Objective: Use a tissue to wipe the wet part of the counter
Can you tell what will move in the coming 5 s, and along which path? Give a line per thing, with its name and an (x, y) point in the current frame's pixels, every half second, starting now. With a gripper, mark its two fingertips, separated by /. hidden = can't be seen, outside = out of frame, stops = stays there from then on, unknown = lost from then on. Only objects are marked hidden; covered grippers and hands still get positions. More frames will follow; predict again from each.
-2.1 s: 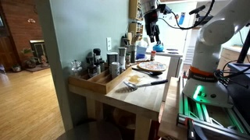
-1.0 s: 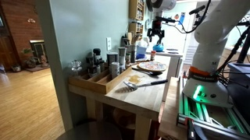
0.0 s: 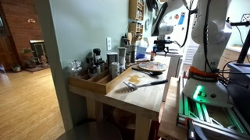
white tissue: (161, 60) (161, 60) (160, 59) (159, 56) (159, 52) (157, 49) (157, 47) (158, 54) (152, 57) (141, 57) (140, 60)
gripper: (165, 56)/(156, 56) (165, 62)/(157, 61) (161, 63)/(157, 62) (158, 62)/(158, 62) (159, 53)/(159, 52) (156, 48)/(156, 48) (157, 45)/(157, 45) (160, 52)/(159, 52) (156, 52)/(155, 52) (145, 55)/(145, 55) (144, 59)/(144, 59)

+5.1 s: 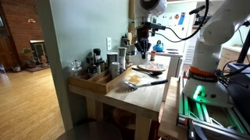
white tissue: (139, 60) (139, 68) (137, 73) (135, 76) (134, 77) (131, 78) (129, 78) (130, 75) (134, 73) (137, 73) (136, 77)
gripper: (144, 59)/(144, 59) (142, 67)/(142, 67) (141, 76)/(141, 76) (140, 78)/(139, 78) (137, 81)/(137, 81) (136, 85)/(136, 85) (129, 82)/(129, 82) (131, 78)/(130, 78) (135, 75)/(135, 75) (141, 76)/(141, 76) (140, 81)/(140, 81)

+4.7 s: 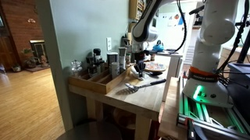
white tissue: (138, 74) (134, 79) (130, 78) (135, 76) (140, 74) (143, 74) (139, 77) (135, 79) (132, 76) (135, 73) (132, 76)
gripper: (141, 78)/(141, 78) (139, 84)/(139, 84) (132, 82)/(131, 82) (134, 76)/(134, 76) (140, 75)/(140, 75) (147, 77)/(147, 77) (144, 81)/(144, 81) (140, 85)/(140, 85) (136, 79)/(135, 79) (139, 75)/(139, 75) (136, 79)/(136, 79)

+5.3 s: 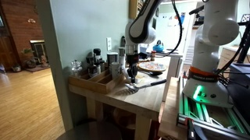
white tissue: (130, 77) (129, 76) (132, 73) (135, 73) (132, 77) (131, 79) (134, 76) (142, 74) (145, 75) (138, 76) (132, 78)
gripper: (134, 83)/(133, 83) (129, 78)/(129, 79) (133, 75)/(133, 75) (136, 75)/(135, 75) (135, 81)/(135, 81) (135, 85)/(134, 85) (137, 79)/(137, 79) (146, 77)/(146, 77) (149, 78)/(149, 78) (144, 83)/(144, 83) (133, 81)/(133, 81)

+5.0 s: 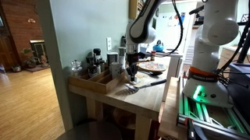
white tissue: (132, 78) (132, 74) (135, 72) (137, 72) (135, 75) (134, 78) (136, 78) (140, 75) (142, 75) (142, 69) (147, 62)
gripper: (133, 81)/(133, 81) (130, 77)/(130, 77) (135, 73)/(134, 73) (137, 73)/(137, 73) (135, 77)/(135, 77) (137, 83)/(137, 83) (139, 82)/(138, 83) (143, 78)/(143, 78) (145, 77)/(145, 77) (146, 70)/(146, 70) (147, 57)/(147, 57)

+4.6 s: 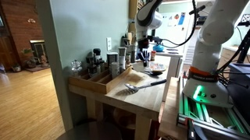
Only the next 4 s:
white tissue: (142, 68) (148, 61) (154, 54) (157, 53) (158, 55) (158, 57) (159, 58) (159, 59) (160, 61)
gripper: (146, 67)/(146, 67) (149, 56)/(149, 56) (157, 51)/(157, 51) (156, 51)/(156, 51) (156, 54)/(156, 54) (160, 56)/(160, 56) (158, 58)/(157, 58) (162, 56)/(158, 57) (167, 49)/(157, 51)

